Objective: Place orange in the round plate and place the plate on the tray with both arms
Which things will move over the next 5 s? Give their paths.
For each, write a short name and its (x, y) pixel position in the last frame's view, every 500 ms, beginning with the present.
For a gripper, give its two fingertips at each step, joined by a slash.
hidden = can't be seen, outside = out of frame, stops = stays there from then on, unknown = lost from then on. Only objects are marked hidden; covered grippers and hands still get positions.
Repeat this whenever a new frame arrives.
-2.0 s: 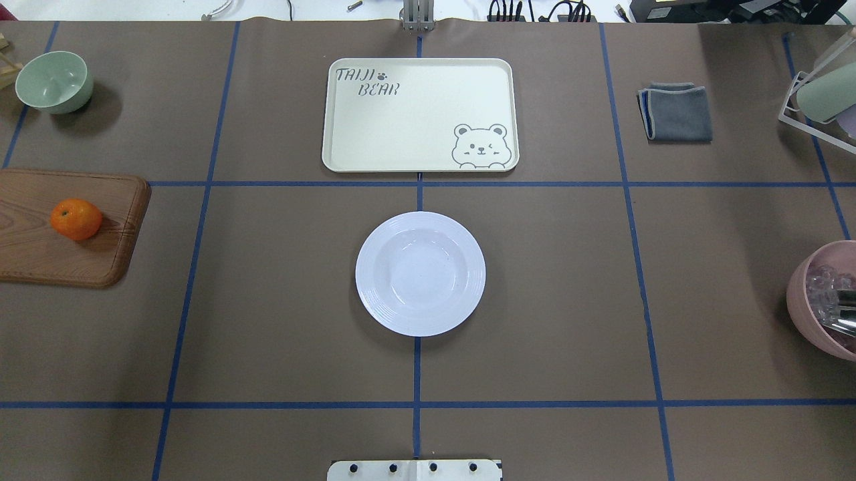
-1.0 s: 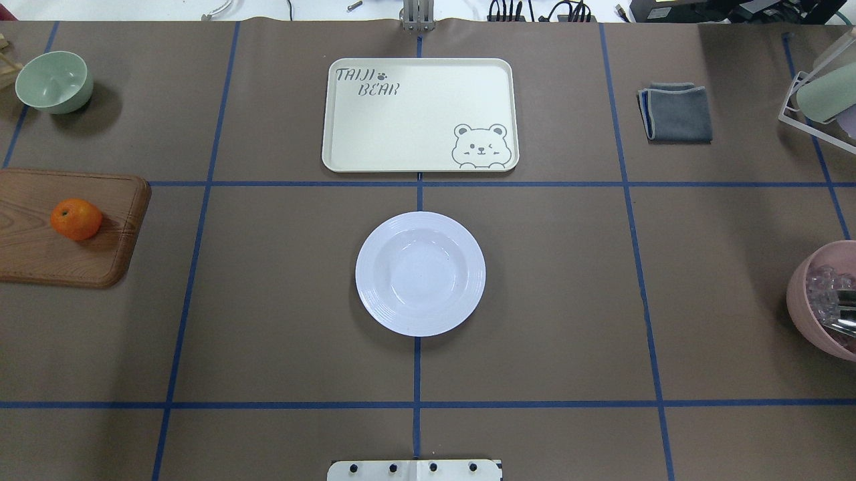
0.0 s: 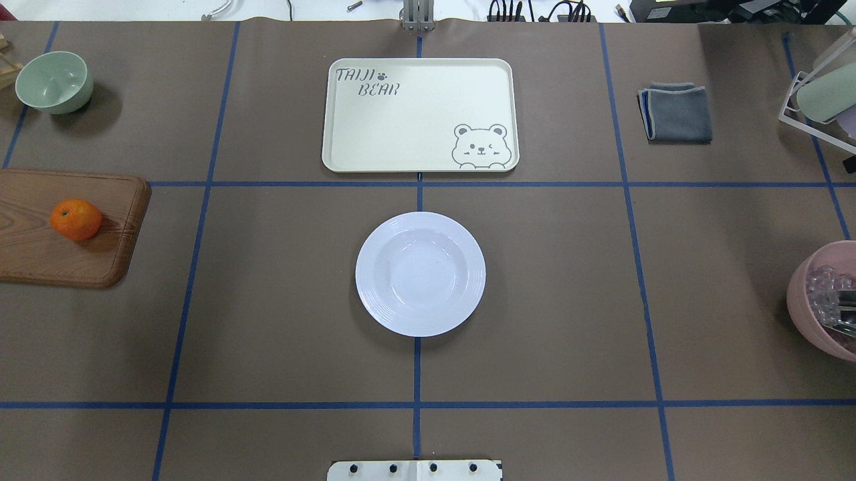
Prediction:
orange: (76, 219) (76, 219) (76, 219) (76, 219) (80, 216) (119, 203) (248, 220) (365, 240) (423, 258) (425, 273) (425, 271)
robot's left gripper: outside (11, 211)/(62, 219) (33, 209)/(82, 216) (51, 213)/(98, 220) (60, 214)/(99, 221) (104, 199)/(139, 200) (236, 220)/(272, 214) (349, 243)/(388, 237) (407, 255)/(446, 249) (406, 273)/(444, 267) (406, 271)/(444, 266)
robot's right gripper: (847, 169)/outside (840, 174)/outside (836, 176)/outside (834, 177)/outside (831, 178)/outside (831, 177)/outside (831, 177)/outside (828, 180)/outside stops

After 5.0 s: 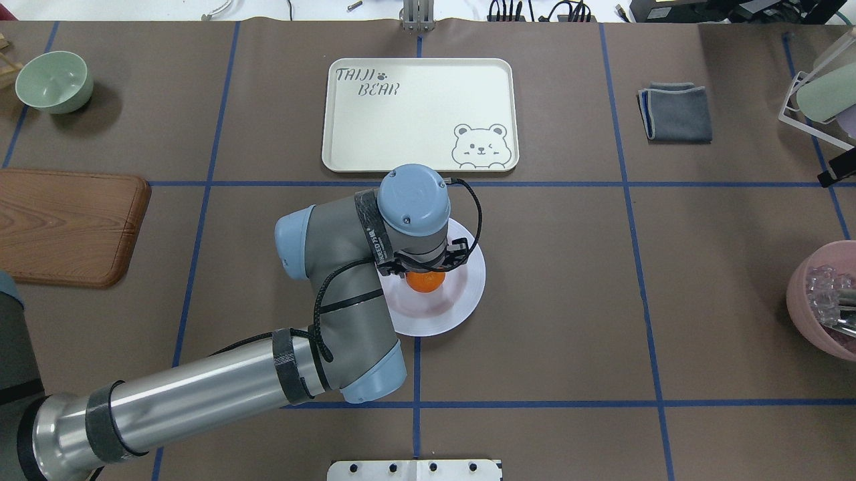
orange: (425, 271) (425, 271) (425, 271) (425, 271) (425, 271) (425, 271) (425, 271) (424, 270) (414, 264) (401, 246) (399, 227)
white round plate: (420, 274) (420, 274) (420, 274) (420, 274) (420, 274) (420, 274) (420, 274) (419, 273) (411, 267) (403, 259) (399, 241)
robot's left gripper: (405, 270)/(445, 265) (376, 254)/(426, 247) (259, 226)/(312, 224) (142, 180)/(195, 183) (82, 155)/(135, 161) stops
robot's right gripper: (822, 183)/outside (802, 179)/(849, 170) (706, 189)/(751, 188) (545, 230)/(589, 244) (471, 252)/(505, 277) (464, 259)/(490, 286) (453, 263)/(477, 289) (441, 265)/(464, 289) (441, 269)/(453, 282) (438, 269)/(441, 271) (435, 254)/(437, 257)

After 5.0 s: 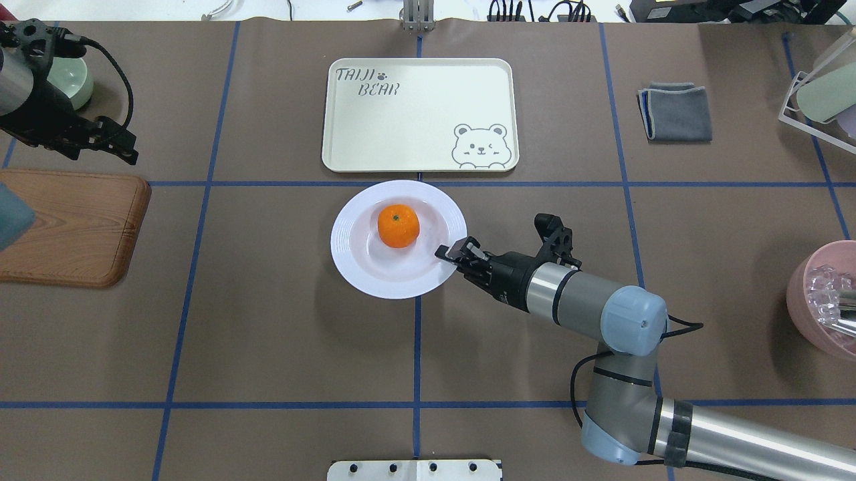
orange: (399, 226) (413, 159) (428, 106) (426, 85) (427, 89) (430, 101) stops
white round plate: (399, 239) (414, 170) (429, 115) (425, 93) (425, 97) (429, 109) stops
robot's left gripper: (79, 153)/(133, 159) (79, 152)/(133, 157) (70, 143)/(125, 149) (52, 147)/(108, 153) (49, 148)/(106, 154) (48, 146)/(104, 151) (47, 143)/(104, 149) (43, 142)/(100, 149) (6, 139)/(62, 152) outside outside
robot's right gripper: (436, 250)/(438, 253) (447, 184)/(449, 187) (460, 130)/(462, 134) (445, 108)/(446, 112) (442, 115)/(444, 121) (438, 105)/(450, 139) (453, 139)/(470, 183) (538, 189)/(568, 223) (658, 187)/(700, 198) (771, 172)/(818, 163) (836, 191)/outside

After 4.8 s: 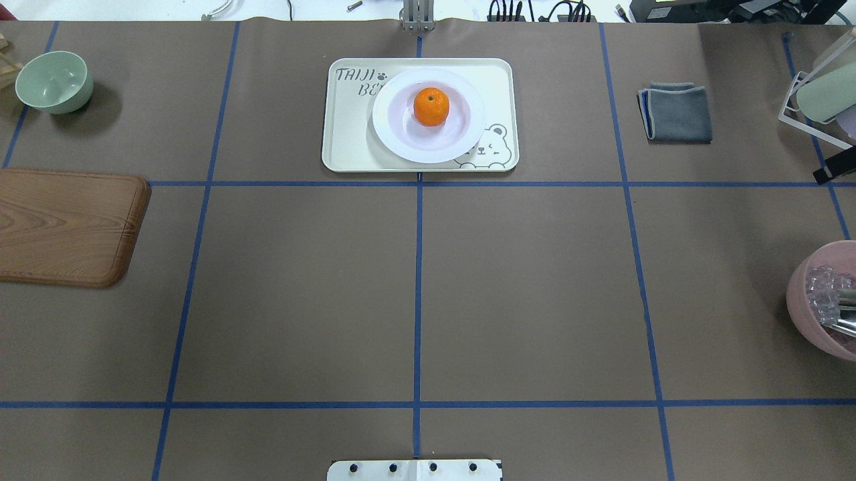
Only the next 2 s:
robot's right gripper: (818, 181)/outside (842, 196)/outside stops

